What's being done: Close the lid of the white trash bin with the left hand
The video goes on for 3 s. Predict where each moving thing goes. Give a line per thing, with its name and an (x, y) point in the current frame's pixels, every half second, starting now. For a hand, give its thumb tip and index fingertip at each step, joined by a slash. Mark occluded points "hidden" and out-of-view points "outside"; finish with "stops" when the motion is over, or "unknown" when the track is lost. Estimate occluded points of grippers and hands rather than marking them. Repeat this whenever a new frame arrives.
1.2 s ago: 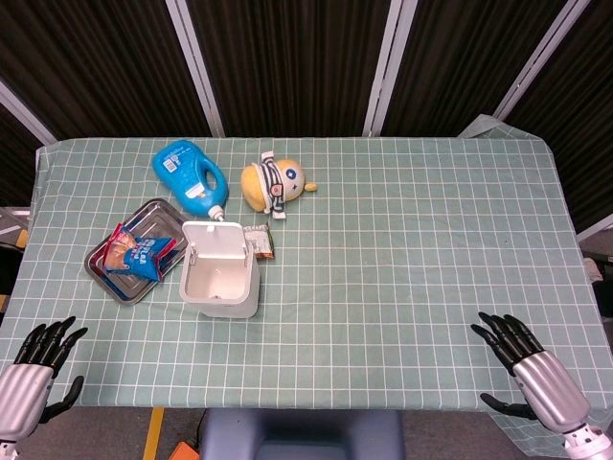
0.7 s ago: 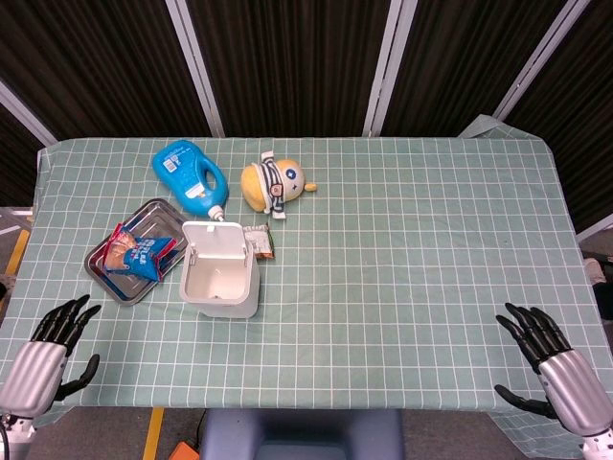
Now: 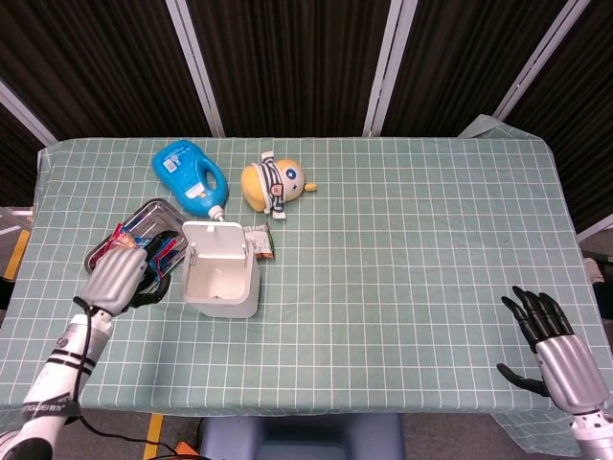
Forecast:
white trash bin lid: (216, 240) (216, 241) (216, 250) (216, 268) stops
left robot hand: (169, 276)/(177, 234) (206, 252)/(217, 214) (204, 271)/(220, 242) (191, 301)/(211, 276) (190, 310)/(210, 281) (153, 321)/(170, 276) (49, 374)/(41, 320)
right robot hand: (498, 366)/(503, 298) (502, 354)/(509, 286) (504, 357)/(511, 288) (501, 362)/(507, 294) (500, 365)/(505, 296) (494, 370)/(495, 302) (481, 374)/(476, 308)

